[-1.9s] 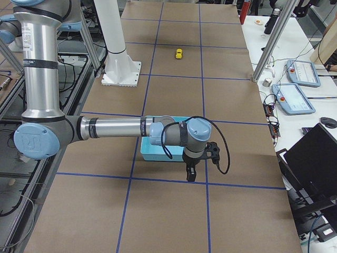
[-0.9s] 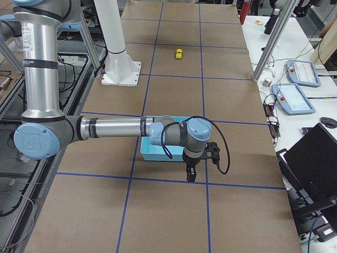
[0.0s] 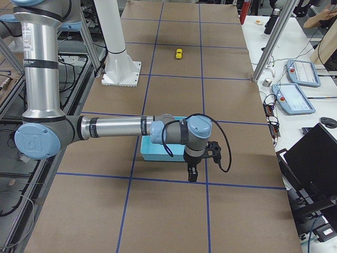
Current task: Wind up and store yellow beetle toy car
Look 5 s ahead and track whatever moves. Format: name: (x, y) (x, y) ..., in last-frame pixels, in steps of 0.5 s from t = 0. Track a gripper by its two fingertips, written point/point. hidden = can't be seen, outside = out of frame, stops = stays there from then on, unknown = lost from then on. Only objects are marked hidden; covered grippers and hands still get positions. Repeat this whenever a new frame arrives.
robot's left gripper: outside outside (198, 2)/(194, 6) (199, 16)/(193, 19) (186, 28)/(176, 30) (169, 41)/(158, 41) (173, 47)/(162, 46) (176, 50)/(165, 49) (181, 51)/(170, 49) (186, 51)/(176, 50) (188, 52)/(177, 51)

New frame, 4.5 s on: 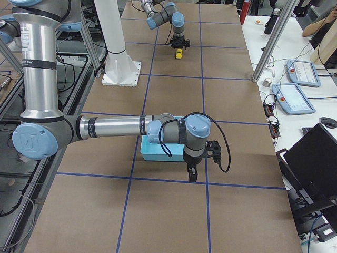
robot's left gripper: (186, 51)/(176, 50) (188, 52)/(177, 51) (187, 54)/(176, 54) (185, 57)/(175, 56) (182, 58)/(173, 57) (184, 58)/(174, 56) (185, 58)/(175, 57) (184, 58)/(175, 57) stops

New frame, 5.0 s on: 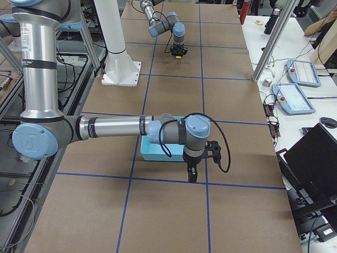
yellow beetle toy car: (179, 54) (182, 50) (182, 47) (182, 45) stops
robot's left gripper: (182, 58)/(176, 57) (186, 55)/(180, 54) (186, 50)/(180, 50) (185, 46)/(180, 46) stops

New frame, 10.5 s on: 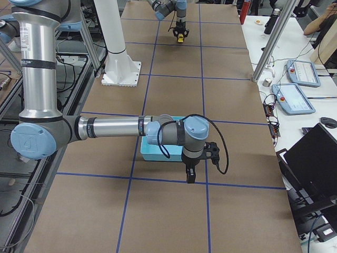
yellow beetle toy car: (181, 38) (180, 37) (179, 44) (176, 59) (172, 78) (171, 84) (170, 90) (169, 93) stops
robot's left gripper: (184, 43)/(178, 42) (183, 42)/(178, 41) (186, 41)/(177, 40) (188, 38)/(179, 38) (191, 32)/(181, 33) (194, 20)/(186, 23) (195, 8)/(188, 12) (190, 1)/(187, 5) outside/(184, 1) outside outside
robot's right gripper: (187, 163)/(189, 181) (187, 163)/(189, 181) (187, 164)/(188, 182) (187, 164)/(188, 182) (187, 163)/(188, 182) (187, 163)/(189, 181) (188, 162)/(191, 180) (195, 137)/(201, 153) (186, 107)/(196, 119) (172, 91)/(185, 97) (170, 86)/(184, 89)

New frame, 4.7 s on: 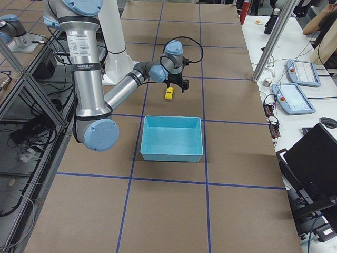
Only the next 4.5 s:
yellow beetle toy car: (169, 93) (169, 93) (169, 93) (169, 93) (169, 93) (169, 93) (169, 93) (169, 93) (174, 88) (179, 84)
robot's right gripper: (170, 88)/(183, 93) (170, 86)/(183, 88) (164, 86)/(176, 88) (163, 87)/(175, 90) (165, 89)/(177, 91) (165, 90)/(177, 92) (165, 90)/(176, 92) (166, 90)/(173, 92) (169, 87)/(175, 88) (178, 83)/(184, 84)

